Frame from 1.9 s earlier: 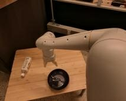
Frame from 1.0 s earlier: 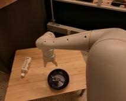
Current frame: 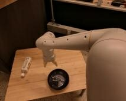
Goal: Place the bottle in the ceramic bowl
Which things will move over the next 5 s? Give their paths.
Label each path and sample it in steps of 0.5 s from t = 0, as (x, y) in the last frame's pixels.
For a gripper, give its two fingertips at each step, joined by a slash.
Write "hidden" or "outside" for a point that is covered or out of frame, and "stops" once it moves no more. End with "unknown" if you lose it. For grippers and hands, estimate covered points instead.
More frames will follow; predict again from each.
robot's right gripper: (45, 65)/(57, 64) (45, 65)/(57, 64) (41, 63)/(53, 61) (31, 57)/(43, 55) (28, 56)/(39, 55) (26, 57)/(38, 57) (24, 57)/(36, 57) (23, 59)/(34, 59) (21, 61)/(32, 60) (21, 63)/(32, 62) (25, 65)/(31, 64)

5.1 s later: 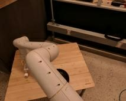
white bottle: (27, 66) (27, 66) (32, 63) (43, 66) (53, 68) (64, 71) (59, 67) (58, 66) (52, 67) (52, 70) (54, 73)
robot's right gripper: (26, 65)/(30, 64) (28, 65)/(28, 65) (34, 61)/(35, 61) (44, 60)/(45, 60) (57, 62)/(58, 62) (64, 65)/(65, 65) (60, 62)/(61, 63) (59, 62)/(60, 62) (53, 62)/(54, 62) (50, 65)/(51, 65) (56, 68)/(56, 68)

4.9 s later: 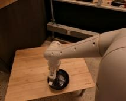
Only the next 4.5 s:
white bottle: (53, 73) (57, 73) (58, 75) (59, 76) (59, 77) stops
robot's right gripper: (54, 68)/(55, 68) (58, 68)/(59, 69) (56, 70)/(64, 71) (55, 70)/(67, 72) stops

